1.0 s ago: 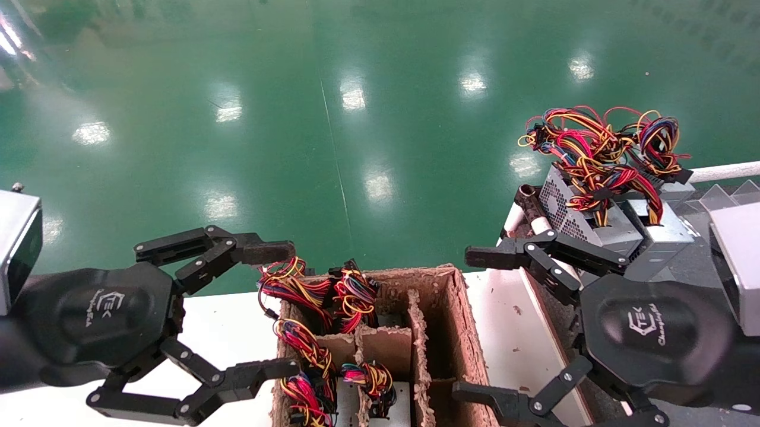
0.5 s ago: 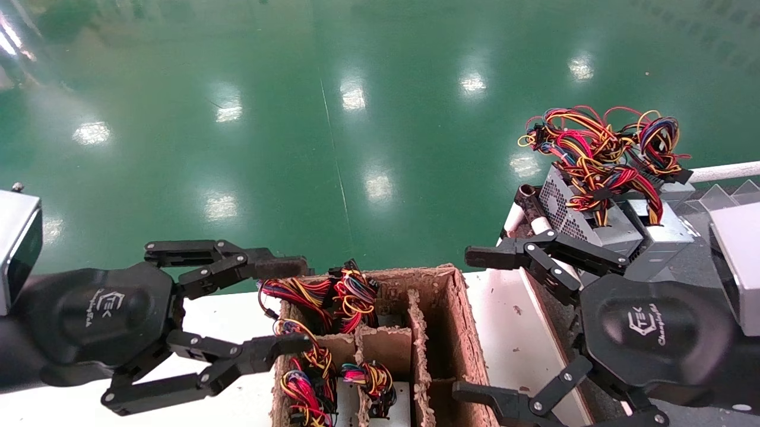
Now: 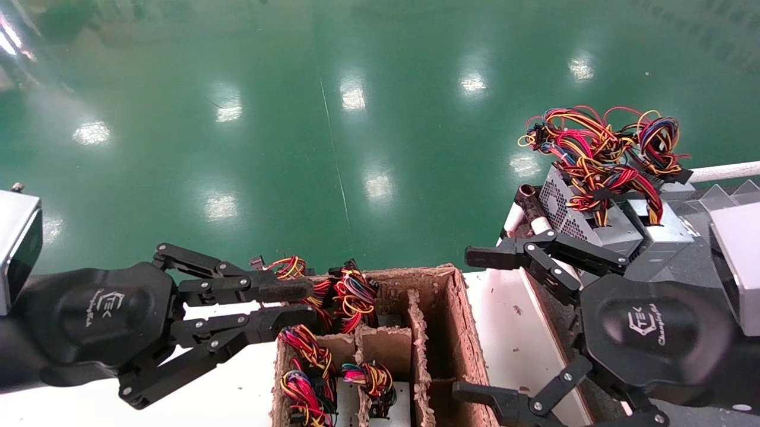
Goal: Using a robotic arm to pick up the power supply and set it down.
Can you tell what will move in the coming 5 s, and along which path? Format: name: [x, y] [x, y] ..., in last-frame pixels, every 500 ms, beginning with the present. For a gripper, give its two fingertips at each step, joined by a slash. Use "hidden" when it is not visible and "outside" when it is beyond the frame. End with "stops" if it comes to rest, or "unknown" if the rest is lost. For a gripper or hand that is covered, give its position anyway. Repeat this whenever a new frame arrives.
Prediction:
gray power supply with colored cables: [382, 400] [382, 400] [382, 400] [382, 400] [387, 393] [397, 375] [426, 321] [558, 189] [741, 151] [727, 246] [706, 232]
robot's left gripper: [314, 319]/[312, 285] [315, 306]/[314, 297] [315, 312]/[314, 291] [311, 337]/[307, 271] [299, 366]/[294, 252] [293, 376]/[289, 246] stops
robot's right gripper: [480, 393]/[483, 289] [451, 403]/[458, 317] [406, 422]/[418, 355] [379, 411]/[393, 359] [370, 396]/[378, 368] [376, 375]/[380, 362] [441, 252]/[445, 240] [668, 4]/outside outside outside [751, 157]/outside

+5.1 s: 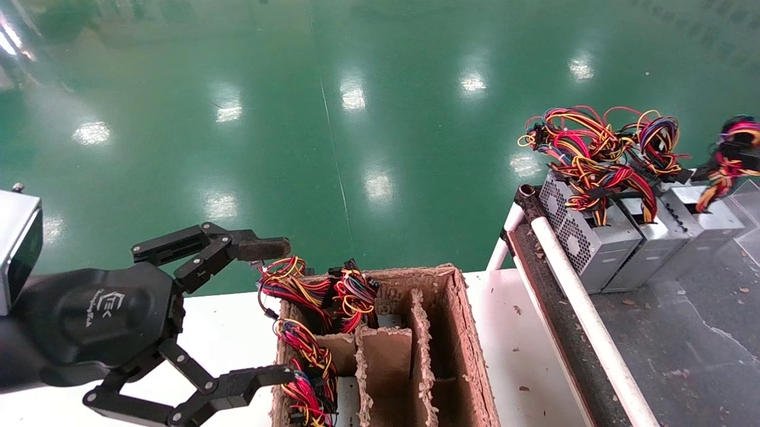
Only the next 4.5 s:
gray power supply with colored cables: [702, 225] [683, 233] stops
robot's right gripper: [741, 155]/[751, 148] [721, 156]/[732, 148] [717, 136]/[740, 119] [663, 151]/[698, 116] [595, 197]/[625, 147] [537, 261]/[555, 196] [491, 359]/[497, 266] [478, 408]/[478, 297] [480, 397]/[482, 290] [481, 394]/[483, 288]

